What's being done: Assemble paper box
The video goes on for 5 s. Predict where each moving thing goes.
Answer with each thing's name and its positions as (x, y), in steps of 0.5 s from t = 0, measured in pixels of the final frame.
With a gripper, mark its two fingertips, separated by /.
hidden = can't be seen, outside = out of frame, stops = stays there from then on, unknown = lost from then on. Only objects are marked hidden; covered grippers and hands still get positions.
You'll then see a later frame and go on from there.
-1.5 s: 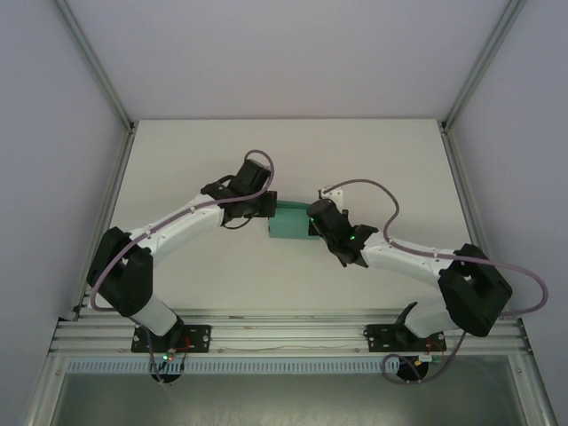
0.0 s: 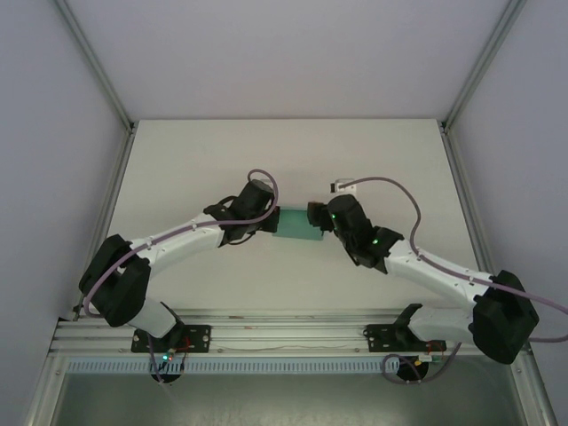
robot's left gripper: (276, 216)/(277, 216) (274, 217)/(280, 219) (254, 215)/(285, 222) (256, 209)/(279, 207) (272, 218)/(273, 218) (272, 215)/(272, 215) (264, 210)/(274, 209) (221, 178)/(251, 173) (192, 196)/(223, 188) (186, 200)/(217, 191) (177, 209)/(208, 198)
robot's right gripper: (308, 207)/(332, 201) (318, 207)/(330, 206) (317, 208)/(327, 208) (317, 208)/(327, 208) (316, 211)/(323, 210) (317, 210)/(320, 209) (308, 208)/(324, 204) (296, 209)/(318, 186) (289, 228)/(285, 198) (286, 222)/(283, 210) (292, 220)/(288, 199)

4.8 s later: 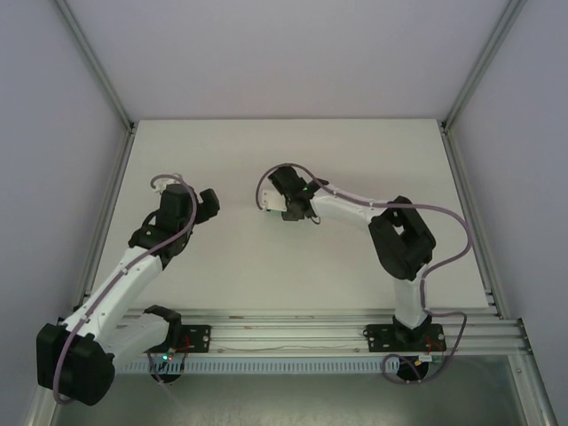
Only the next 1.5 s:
robot's left gripper: (179, 206)/(210, 195) (174, 209)/(206, 198) (162, 202)/(194, 191) (160, 204)/(191, 198)
robot's right gripper: (285, 210)/(283, 197) (296, 234)/(290, 204) (327, 198)/(351, 172) (385, 199)/(417, 200)

